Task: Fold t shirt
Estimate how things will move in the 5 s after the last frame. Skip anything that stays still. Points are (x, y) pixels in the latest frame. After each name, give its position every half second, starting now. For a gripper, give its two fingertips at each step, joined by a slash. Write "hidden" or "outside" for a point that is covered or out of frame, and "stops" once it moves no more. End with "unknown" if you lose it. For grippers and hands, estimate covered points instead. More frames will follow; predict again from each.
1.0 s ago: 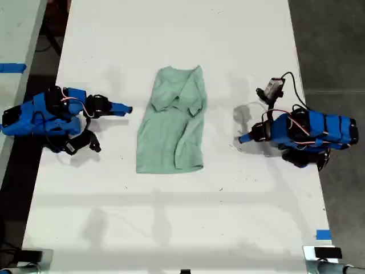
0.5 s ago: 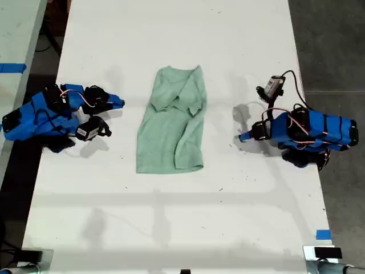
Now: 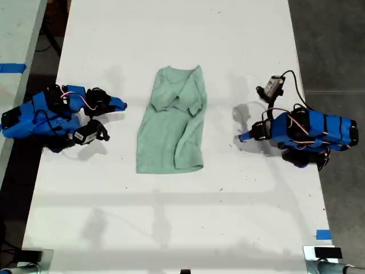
light green t-shirt: (174, 124) (174, 124) (174, 124) (166, 126) (164, 127) (169, 124) stops
robot's left gripper: (126, 108)/(126, 108) (138, 131)/(146, 131) (141, 140)/(151, 140) (140, 142)/(140, 142) (151, 139)/(151, 139) (171, 137)/(177, 138) (172, 136)/(181, 137) (151, 119)/(156, 118) (125, 126)/(125, 126) (125, 112)/(125, 112) (126, 113)/(126, 113)

